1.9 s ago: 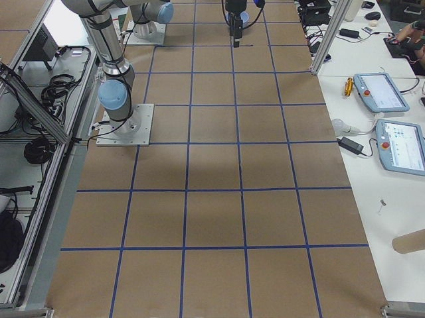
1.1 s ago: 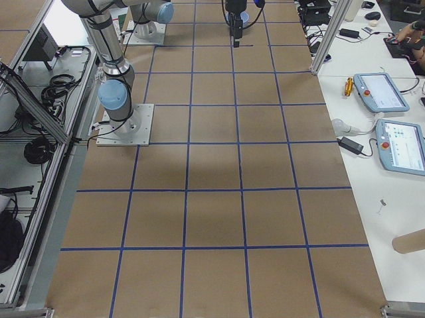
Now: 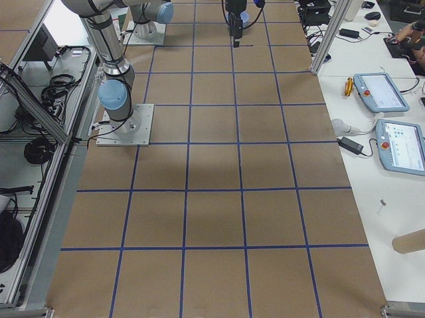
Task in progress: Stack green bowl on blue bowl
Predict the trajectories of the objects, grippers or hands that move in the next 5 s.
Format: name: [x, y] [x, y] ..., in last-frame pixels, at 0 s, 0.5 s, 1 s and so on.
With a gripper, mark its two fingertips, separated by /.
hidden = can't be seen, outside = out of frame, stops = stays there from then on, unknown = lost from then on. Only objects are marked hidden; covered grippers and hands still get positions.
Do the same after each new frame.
robot's left gripper: outside outside outside outside outside outside outside outside outside outside [224, 3]/[224, 3]

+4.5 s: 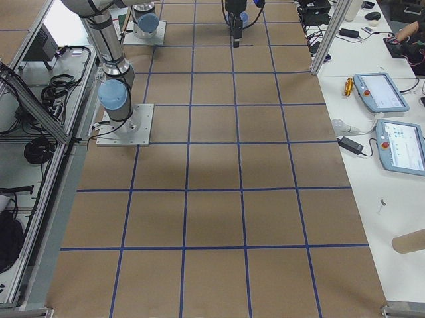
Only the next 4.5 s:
robot's left gripper: outside [224, 2]/[224, 2] [223, 8]/[222, 8] [223, 8]/[221, 8] [230, 3]/[217, 4] outside outside outside outside outside

